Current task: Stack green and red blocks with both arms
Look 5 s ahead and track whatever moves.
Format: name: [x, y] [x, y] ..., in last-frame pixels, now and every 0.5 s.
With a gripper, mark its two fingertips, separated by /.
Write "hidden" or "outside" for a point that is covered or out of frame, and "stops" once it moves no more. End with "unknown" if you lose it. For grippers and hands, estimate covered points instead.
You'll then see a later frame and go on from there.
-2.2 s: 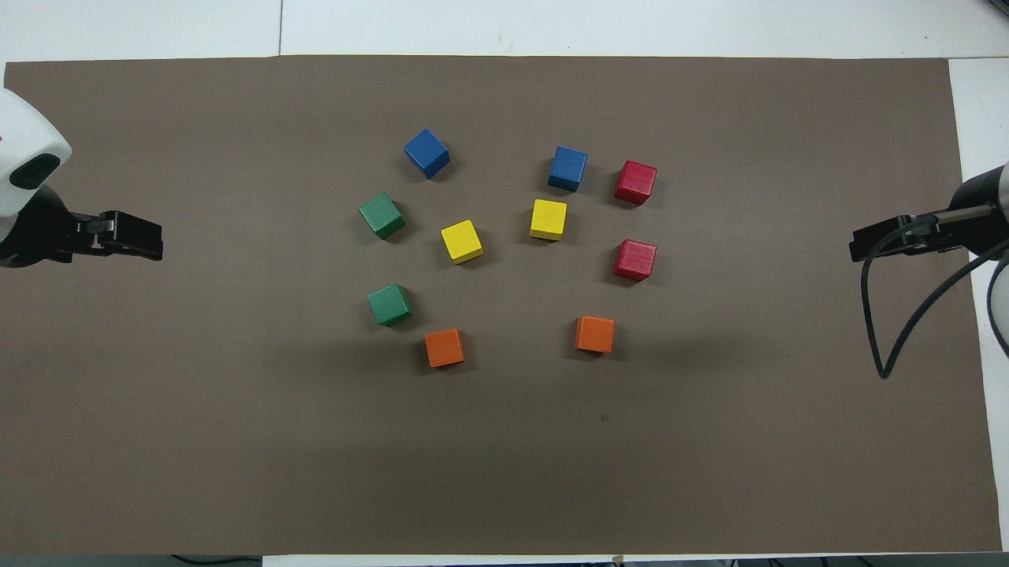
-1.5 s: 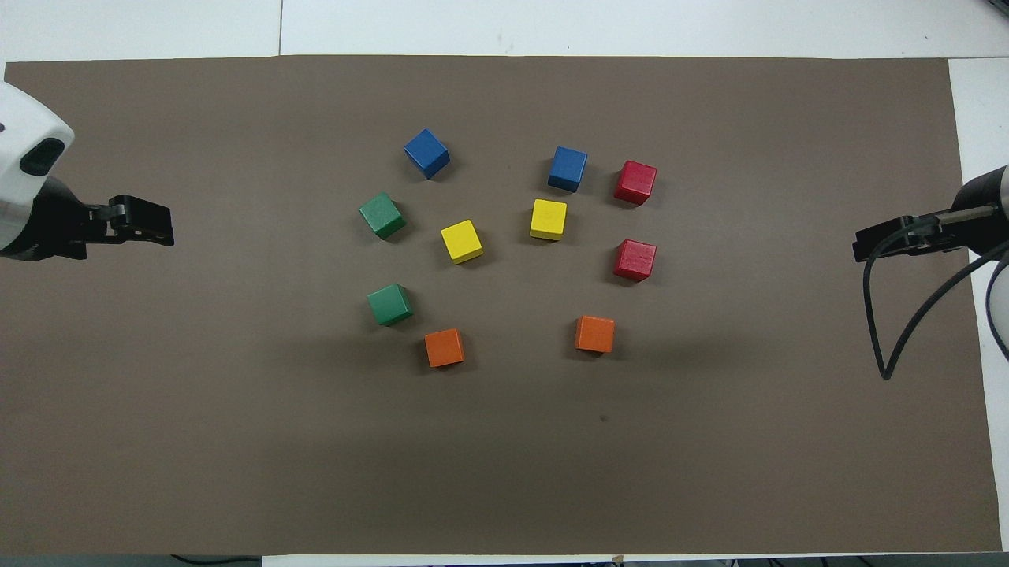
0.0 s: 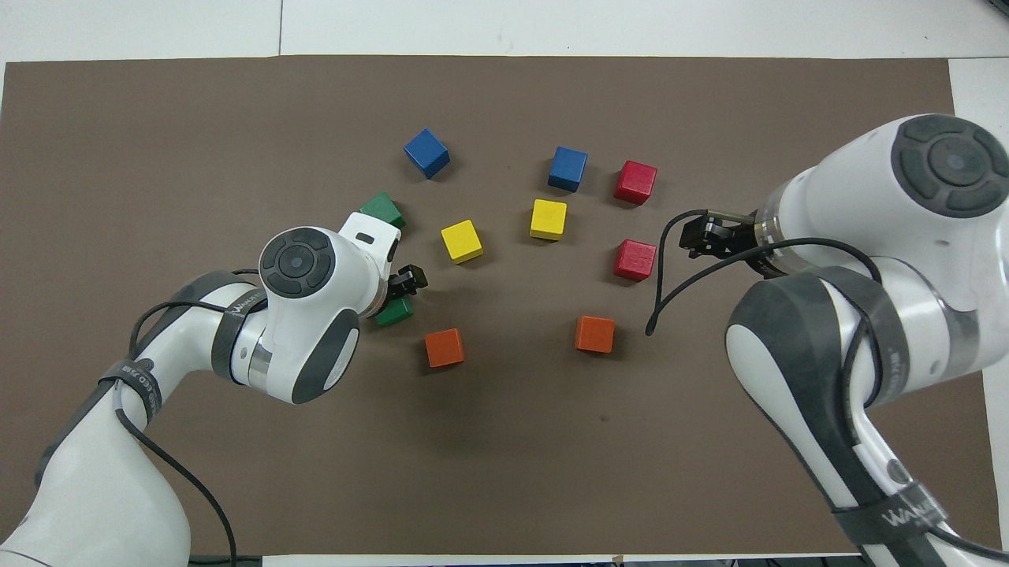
green block: [389, 304] [346, 292] [234, 268] [193, 254] stops
green block: [382, 216] [382, 216] [382, 216] [382, 216] [382, 216] [382, 216] [382, 216] [382, 216] [382, 216] [275, 216] [181, 229]
red block: [635, 260] [635, 260] [635, 260] [635, 260] [635, 260] [675, 248] [745, 239] [799, 238] [798, 238] hidden [798, 238]
robot's left gripper: [407, 285]/[356, 307] [394, 289]/[366, 303] [228, 251]/[194, 253] [212, 246]/[179, 245] [212, 246]/[178, 246] [225, 199]/[167, 214] [372, 163]/[325, 196] [389, 181]/[345, 213] [399, 202]/[363, 230] [332, 200]/[302, 214] [181, 230]/[144, 233]
robot's right gripper: [762, 271]/[694, 251] [724, 267]/[662, 245] [680, 274]/[626, 251] [663, 287]/[612, 265] [650, 283]/[615, 268] [692, 265]/[660, 256] [808, 252]/[774, 250] [810, 253]/[777, 252] [829, 240]/[773, 238] [800, 202]/[737, 193] [699, 207]/[641, 192]

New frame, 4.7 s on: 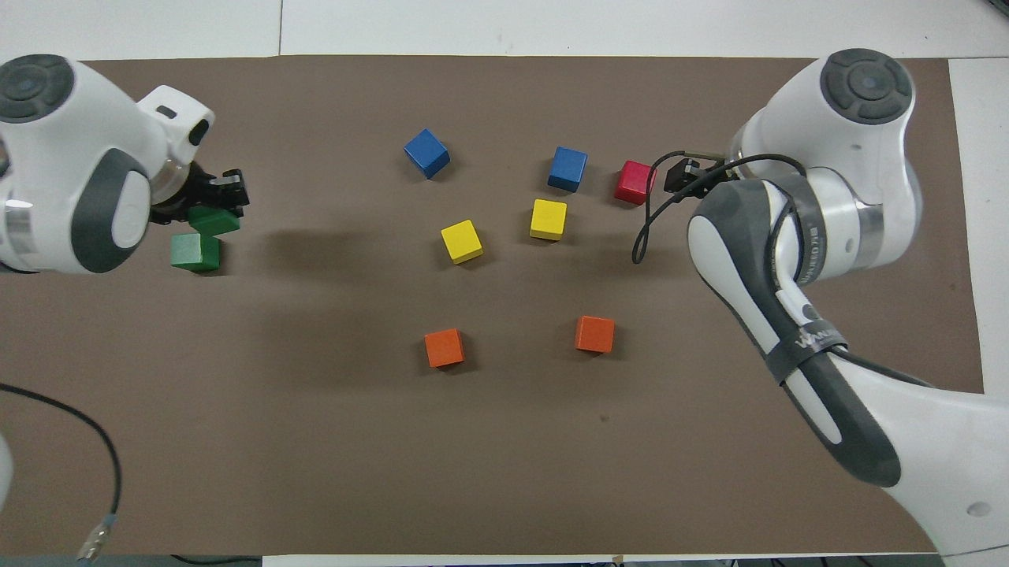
green block: [211, 216] [155, 241] [164, 249] [172, 249] stops
red block: [635, 181] [635, 181] hidden [635, 181] [635, 181] hidden [784, 205] [817, 232] stops
robot's left gripper: [236, 207]/[201, 216] [184, 239]/[148, 241] [187, 246]/[154, 249] [194, 245]/[161, 248] [199, 245]/[164, 248] [199, 242]/[140, 247] [160, 243]/[91, 247] [137, 263]/[59, 267] [160, 277]/[83, 278] [153, 275]/[75, 278] [149, 274]/[71, 276]
robot's right gripper: [741, 210]/[680, 196] [675, 198]/[620, 182] [664, 190]/[610, 175] [658, 187]/[606, 173] [648, 180]/[618, 172] [661, 176]/[630, 169] [789, 190]/[753, 189] [843, 226]/[808, 228] [835, 221]/[801, 223] [832, 222]/[798, 224] [852, 218]/[791, 222]

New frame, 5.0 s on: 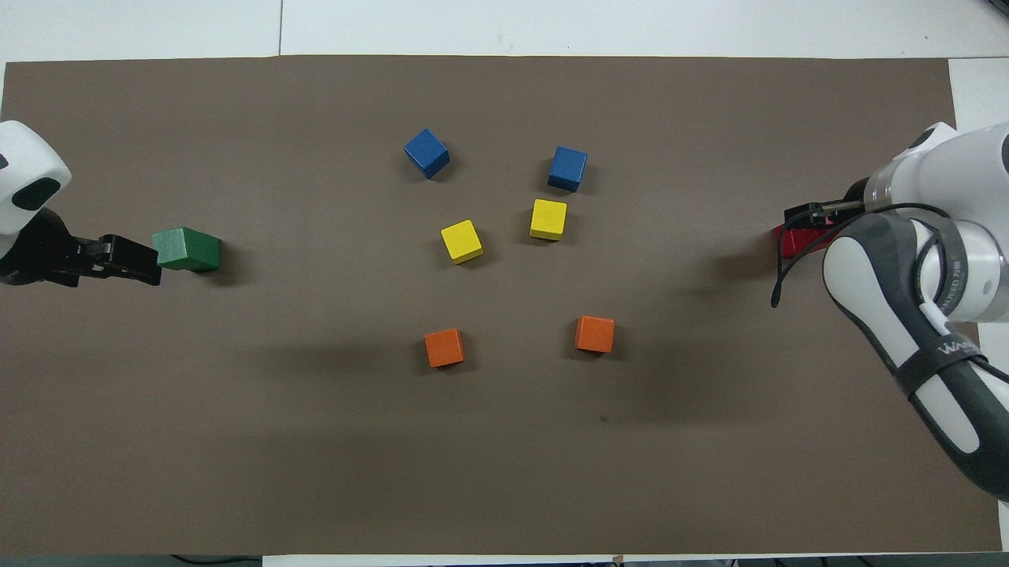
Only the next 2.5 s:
robot's left gripper: [149, 273]/[71, 276] [158, 263]/[77, 262] [147, 253]/[64, 252] stops
robot's right gripper: [854, 218]/[792, 222] [916, 202]/[837, 213] [951, 248]/[866, 259] stops

